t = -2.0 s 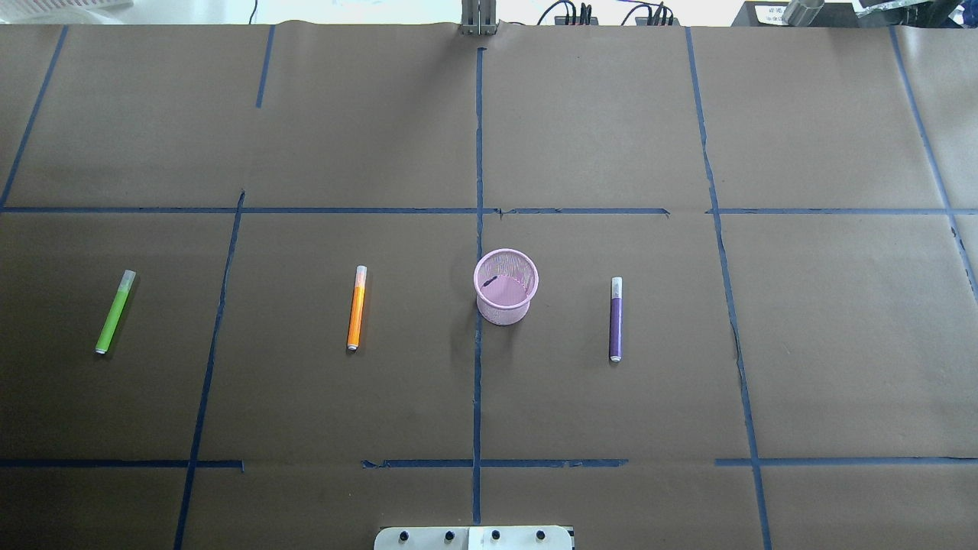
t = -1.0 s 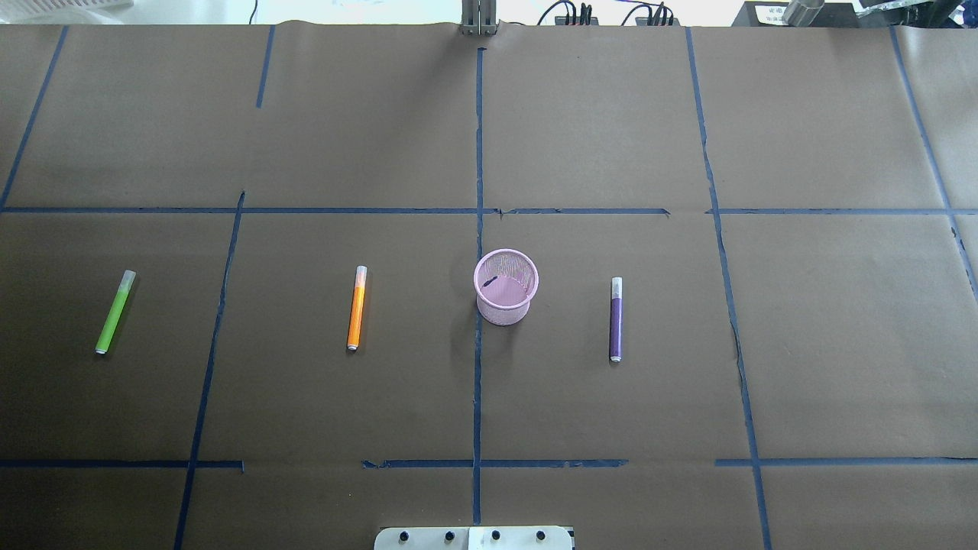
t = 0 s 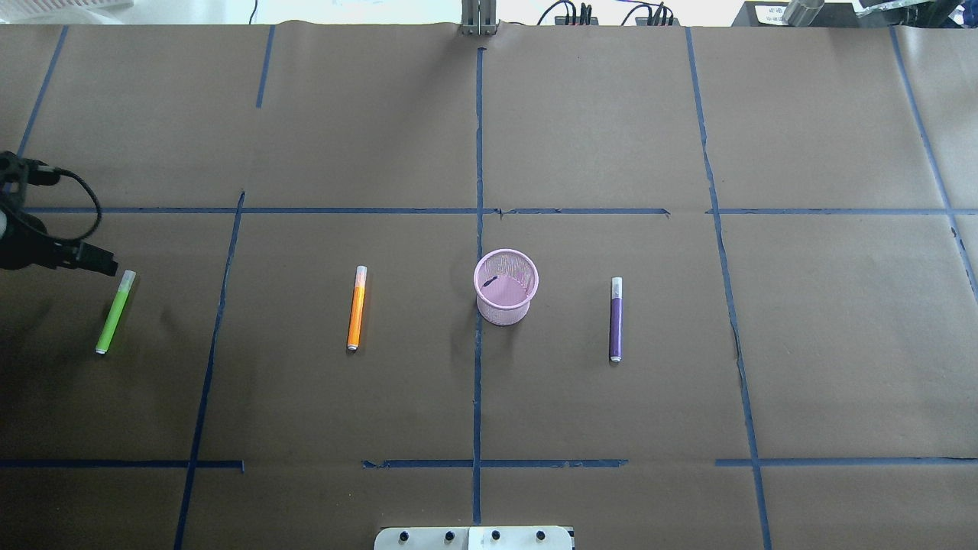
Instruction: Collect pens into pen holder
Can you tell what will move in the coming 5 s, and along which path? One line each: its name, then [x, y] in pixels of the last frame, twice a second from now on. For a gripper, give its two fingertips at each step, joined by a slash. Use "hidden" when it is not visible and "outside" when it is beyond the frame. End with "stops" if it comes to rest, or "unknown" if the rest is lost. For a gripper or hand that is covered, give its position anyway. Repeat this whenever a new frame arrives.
green pen: [116, 312] [116, 312] [116, 312] [116, 312] [118, 306] [137, 269] [173, 189] [311, 199] [430, 225] hidden hidden
robot's left gripper: [57, 262]/[111, 269] [86, 286]/[136, 293] [97, 293]/[139, 300] [103, 296]/[138, 301] [119, 297]/[129, 298] [132, 257]/[142, 258] [167, 173]/[178, 170] [298, 150]/[309, 149] [436, 221]/[448, 222] [500, 206]/[512, 208] [507, 203]/[519, 205]

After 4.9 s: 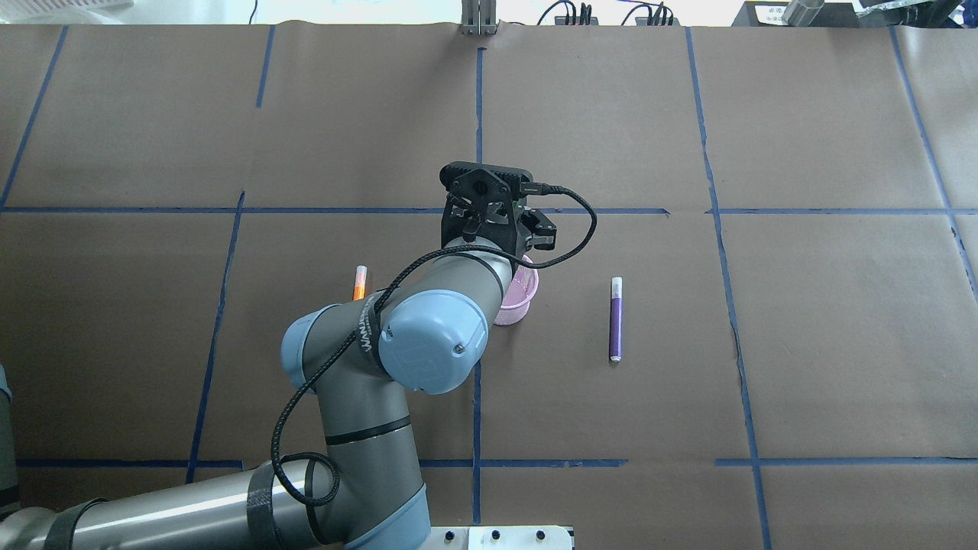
green pen: hidden [509, 238] hidden [509, 277] stops
robot's left gripper: [509, 201]/[521, 203] [504, 217]/[515, 218] [493, 223]/[527, 229] [483, 235]/[545, 248] [404, 247]/[466, 260] [345, 247]/[405, 264] stops

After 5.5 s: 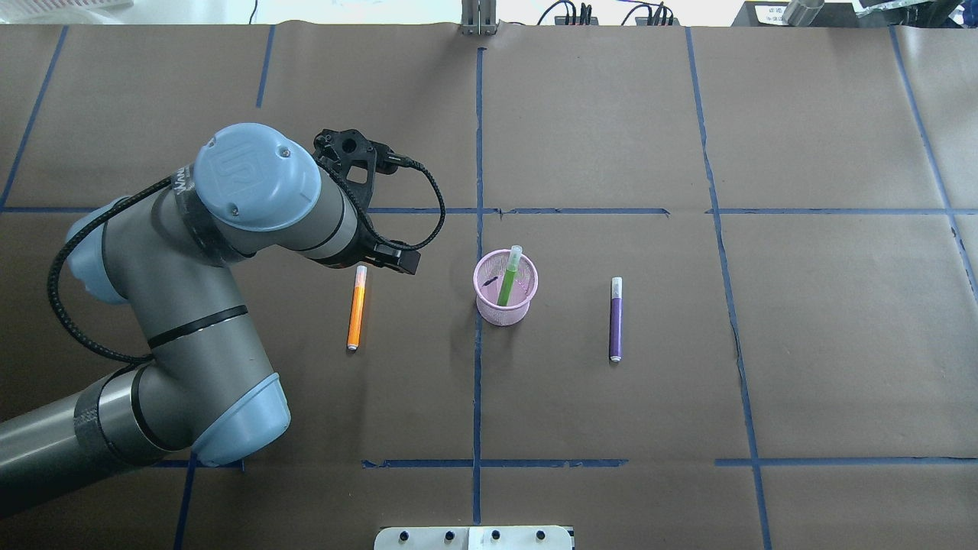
yellow pen: hidden hidden [778, 136] [689, 170] [579, 214] [538, 238] [528, 252] [518, 265] [510, 275] stops
robot's left gripper: [339, 248]/[399, 266] [322, 256]/[381, 276] [298, 247]/[355, 269] [295, 247]/[353, 268] [297, 250]/[358, 263] [298, 250]/[359, 263] [298, 250]/[359, 263] [298, 250]/[359, 263] [311, 260]/[371, 268] [340, 277]/[394, 281] [346, 289]/[387, 292]
robot's right gripper: outside [965, 142]/[976, 140] [823, 116]/[833, 117] [674, 152]/[685, 154] [568, 208]/[579, 211] [533, 226]/[544, 229] [512, 234]/[531, 238] [491, 238]/[547, 248] [525, 235]/[588, 245] [593, 220]/[657, 223] [619, 222]/[682, 221]

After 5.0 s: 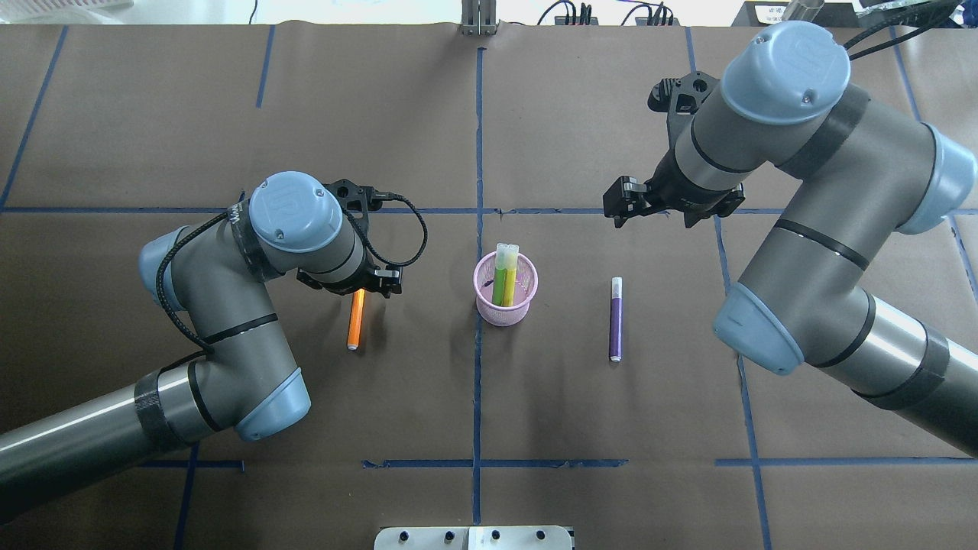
orange pen: [356, 309] [356, 309] [364, 304] [413, 262] [463, 219] [497, 211] [503, 235] [497, 256] [499, 269] stops
robot's left gripper: [346, 290]/[386, 292] [347, 297]/[381, 299] [362, 294]/[372, 294] [383, 237]/[394, 237] [456, 205]/[467, 205] [492, 195]/[504, 195] [498, 217]/[509, 217] [491, 235]/[509, 236] [484, 238]/[543, 242] [445, 250]/[507, 254] [364, 247]/[426, 251]
robot's right gripper: [619, 222]/[683, 222] [623, 224]/[687, 224] [624, 224]/[687, 224] [627, 225]/[690, 225] [630, 226]/[693, 226] [632, 227]/[695, 226] [633, 227]/[696, 226] [633, 226]/[696, 226] [633, 226]/[697, 226] [629, 234]/[692, 235] [615, 260]/[675, 262]

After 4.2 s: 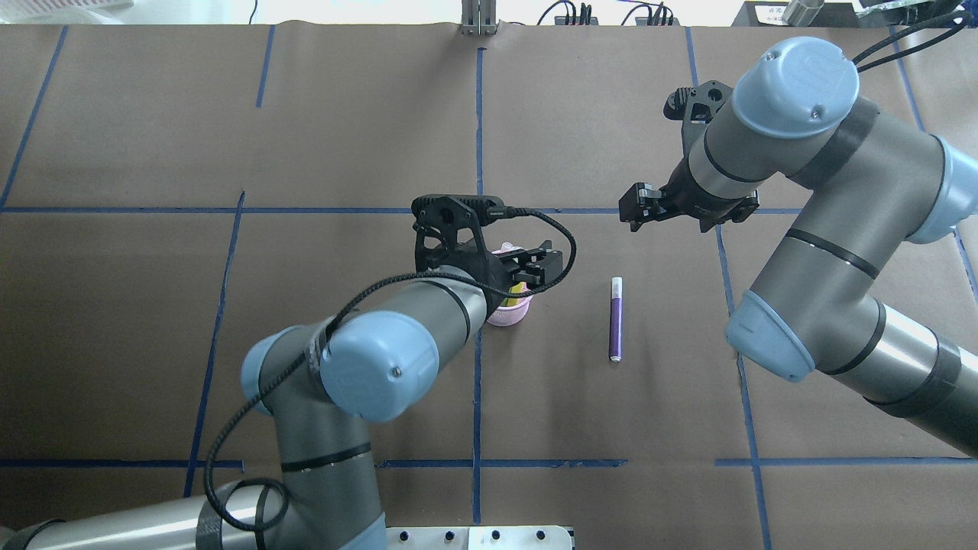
purple pen: [616, 319] [616, 319] [616, 319] [616, 319] [616, 319] [616, 319] [613, 313] [610, 303] [604, 260] [598, 198] [563, 201]
robot's left gripper: [479, 242]/[544, 247] [412, 252]/[474, 254] [349, 243]/[410, 249] [344, 239]/[406, 246] [347, 239]/[409, 246] [347, 240]/[409, 247] [346, 240]/[408, 247] [347, 241]/[409, 248] [343, 246]/[404, 254] [331, 252]/[391, 260] [331, 253]/[390, 261]
robot's right gripper: [634, 226]/[697, 227] [624, 242]/[687, 243] [612, 270]/[668, 272] [601, 272]/[643, 275] [610, 283]/[642, 285] [606, 298]/[635, 300] [607, 310]/[625, 311] [604, 308]/[615, 309] [602, 234]/[614, 236] [593, 185]/[604, 188] [559, 194]/[571, 199]

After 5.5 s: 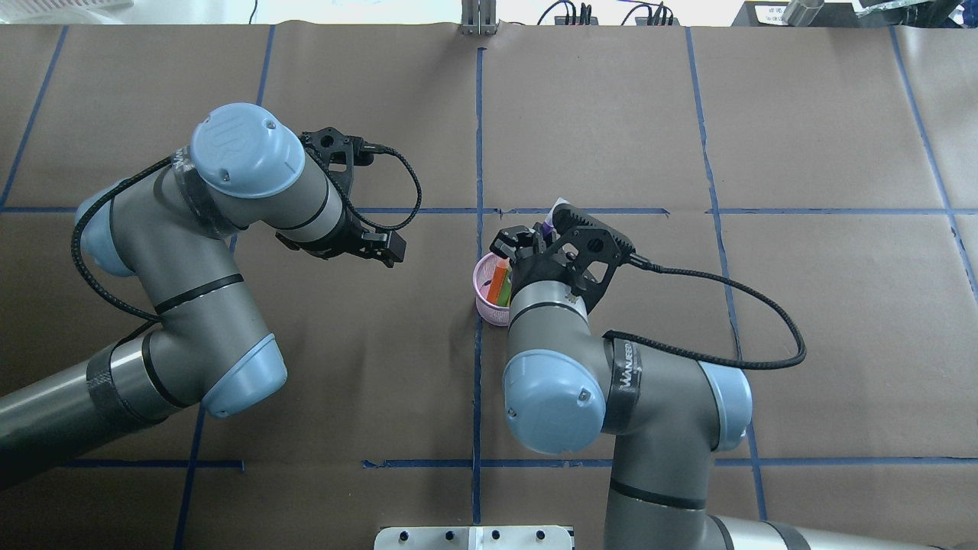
purple pen: [536, 240] [529, 249] hidden hidden hidden [523, 283] stops
robot's left gripper: [331, 253]/[390, 261] [330, 253]/[389, 261] [331, 253]/[390, 261] [332, 253]/[390, 261] [331, 253]/[390, 261] [308, 234]/[367, 246] [206, 179]/[263, 199] [42, 142]/[97, 165] outside outside outside
robot's right gripper: [537, 229]/[548, 235] [532, 238]/[542, 243] [524, 244]/[542, 252] [501, 243]/[555, 267] [519, 236]/[581, 262] [584, 228]/[651, 243] [717, 209]/[784, 203] [939, 217]/outside outside outside outside

